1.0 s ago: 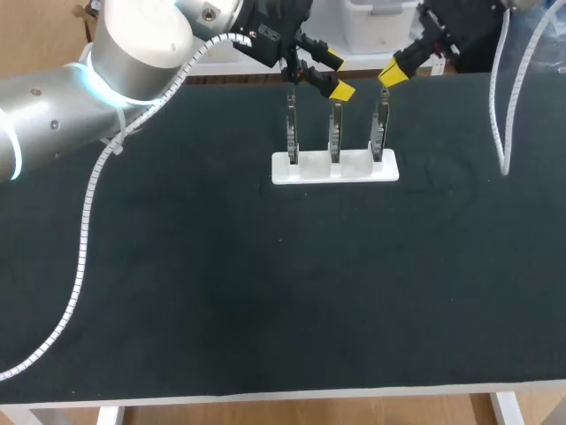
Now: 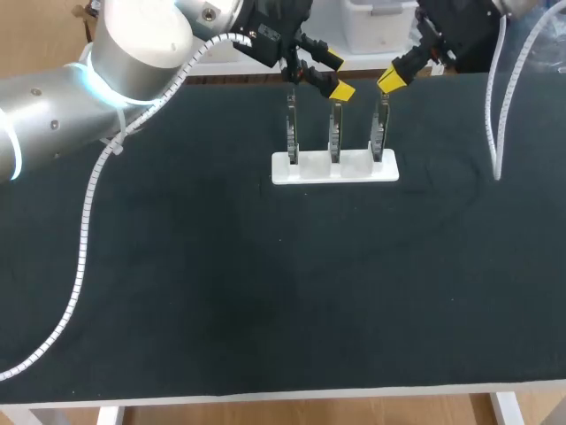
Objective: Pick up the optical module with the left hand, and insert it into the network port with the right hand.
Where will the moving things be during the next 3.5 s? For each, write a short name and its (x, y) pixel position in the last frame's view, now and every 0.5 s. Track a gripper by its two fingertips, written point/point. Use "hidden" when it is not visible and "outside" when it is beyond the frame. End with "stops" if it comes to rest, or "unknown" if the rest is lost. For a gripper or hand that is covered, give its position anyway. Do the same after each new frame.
robot's right gripper: (381, 87)/(381, 87) (383, 89)/(383, 89) (383, 90)/(383, 90) (383, 89)/(383, 88) (383, 74)/(383, 74) (403, 65)/(403, 65) (413, 70)/(413, 70) (415, 73)/(411, 65)

